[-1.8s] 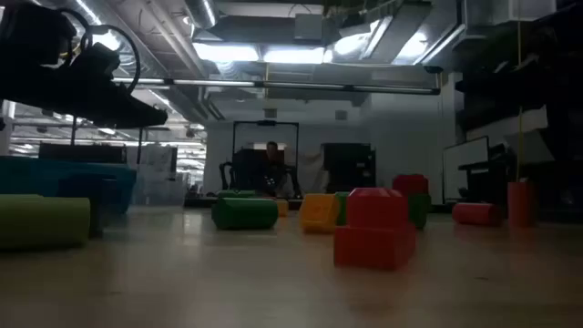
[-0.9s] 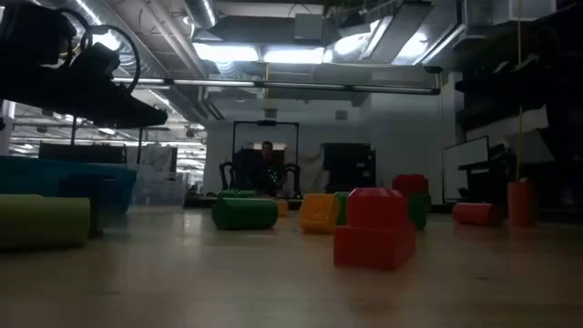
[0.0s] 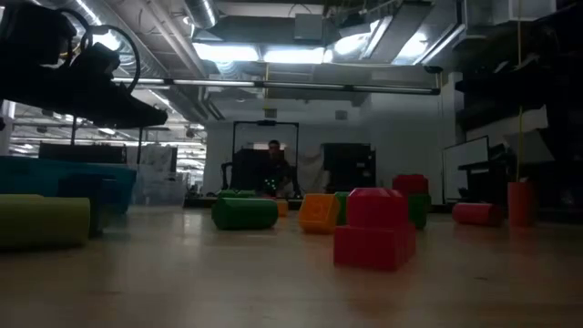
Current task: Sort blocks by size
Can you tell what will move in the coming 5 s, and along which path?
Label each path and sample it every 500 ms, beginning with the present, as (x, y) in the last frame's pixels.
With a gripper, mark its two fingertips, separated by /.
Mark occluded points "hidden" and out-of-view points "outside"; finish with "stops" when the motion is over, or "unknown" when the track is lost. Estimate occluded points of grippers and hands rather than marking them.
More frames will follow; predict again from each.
green studded block: (237, 201) (237, 201) (237, 201) (237, 201) (237, 201) (237, 201) (232, 199) (208, 184) (183, 170) (163, 162) (161, 186)
robot's left gripper: (164, 123)/(166, 121) (169, 95)/(171, 83) (202, 50)/(202, 37) (237, 125)/(235, 123) (243, 176)/(237, 176) (238, 203)/(231, 204) (232, 215)/(228, 216) (234, 184)/(231, 184) (177, 158)/(176, 161) (154, 158)/(156, 162) (158, 159)/(163, 164)

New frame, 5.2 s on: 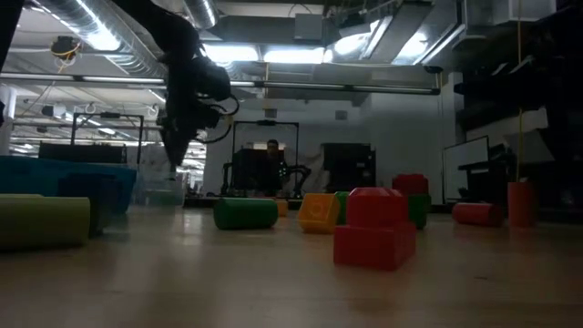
small orange block: (271, 207) (271, 207) (271, 207) (271, 207) (271, 207) (268, 206) (199, 147) (135, 136) hidden hidden hidden
robot's left gripper: (174, 162)/(179, 165) (247, 152)/(249, 150) (285, 143)/(285, 139) (284, 191)/(282, 190) (281, 210)/(278, 209) (278, 205)/(277, 204) (203, 152)/(201, 145) (124, 136)/(123, 134) (72, 150)/(67, 150) (88, 143)/(85, 141) (127, 113)/(131, 106)

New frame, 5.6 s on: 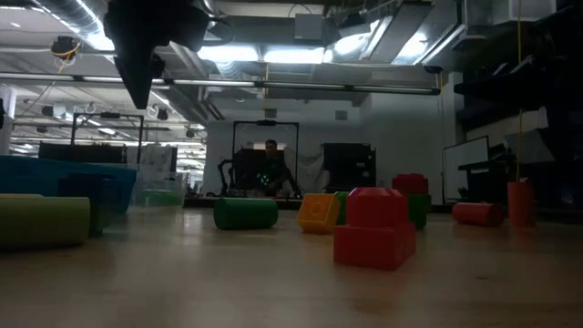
dark blue block: (88, 199) (88, 199) (88, 199) (88, 199) (88, 199) (89, 198) (91, 182) (92, 146) (94, 117) (101, 120) (89, 127)
robot's left gripper: (141, 107)/(139, 95) (114, 127)/(90, 104) (107, 163)/(71, 146) (114, 184)/(81, 171) (120, 187)/(90, 177) (111, 203)/(80, 199) (115, 180)/(102, 174) (85, 132)/(74, 132) (102, 129)/(95, 133) (104, 132)/(99, 135) (95, 136)/(91, 139)

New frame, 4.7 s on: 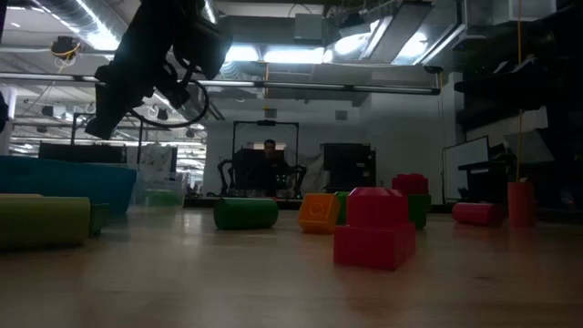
dark blue block: (104, 121) (82, 136) (73, 163) hidden hidden hidden hidden hidden hidden hidden hidden
robot's left gripper: (104, 133)/(99, 136) (67, 143)/(62, 148) (64, 166)/(57, 173) (62, 147)/(54, 154) (149, 136)/(156, 134) (191, 121)/(200, 116) stops
robot's right gripper: (464, 81)/(457, 80) (458, 72)/(453, 70) (450, 74)/(445, 70) (435, 66)/(433, 62) (413, 104)/(405, 97) (395, 151)/(392, 145) (384, 181)/(387, 176) (393, 186)/(399, 180) (387, 184)/(394, 178) (386, 179)/(394, 172) (392, 203)/(399, 194)

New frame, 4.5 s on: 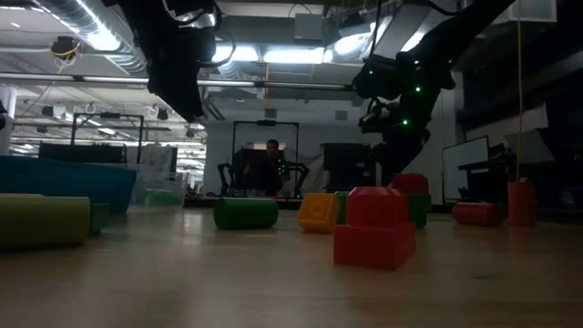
robot's left gripper: (193, 121)/(199, 117) (193, 121)/(199, 117) (193, 121)/(199, 117) (193, 121)/(199, 117) (194, 121)/(199, 117) (194, 123)/(197, 120) (185, 141)/(187, 140) (191, 139)/(194, 137) (197, 136)/(199, 134) (206, 131)/(210, 129) (214, 126)/(219, 123)
robot's right gripper: (386, 179)/(394, 172) (392, 203)/(399, 194) (398, 196)/(403, 187) (412, 187)/(417, 180) (421, 191)/(431, 187) (413, 191)/(426, 188) (411, 196)/(425, 192) (415, 205)/(427, 202) (416, 204)/(420, 202) (393, 197)/(398, 196) (356, 183)/(356, 183)

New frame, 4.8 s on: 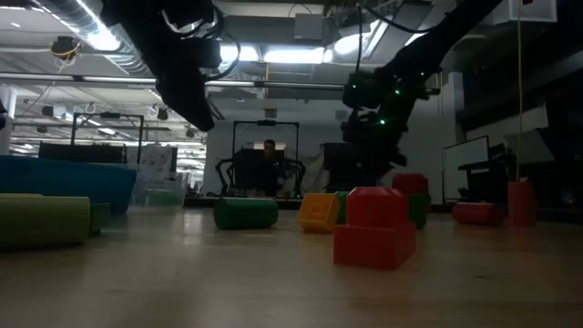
red studded block: hidden hidden hidden hidden hidden hidden hidden hidden (317, 194) (293, 177) (278, 159)
robot's left gripper: (208, 130)/(212, 128) (216, 125)/(221, 122) (258, 112)/(262, 107) (258, 127)/(262, 124) (258, 127)/(262, 124) (258, 127)/(262, 124) (258, 127)/(262, 124) (258, 127)/(262, 124) (258, 127)/(262, 123) (269, 115)/(278, 105) (261, 126)/(275, 117)
robot's right gripper: (360, 185)/(361, 186) (355, 183)/(358, 183) (357, 184)/(359, 184) (350, 183)/(350, 181) (343, 180)/(344, 176) (345, 184)/(346, 179) (347, 206)/(349, 198) (348, 198)/(348, 198) (320, 194)/(320, 193) (298, 177)/(298, 177) (284, 158)/(284, 158)

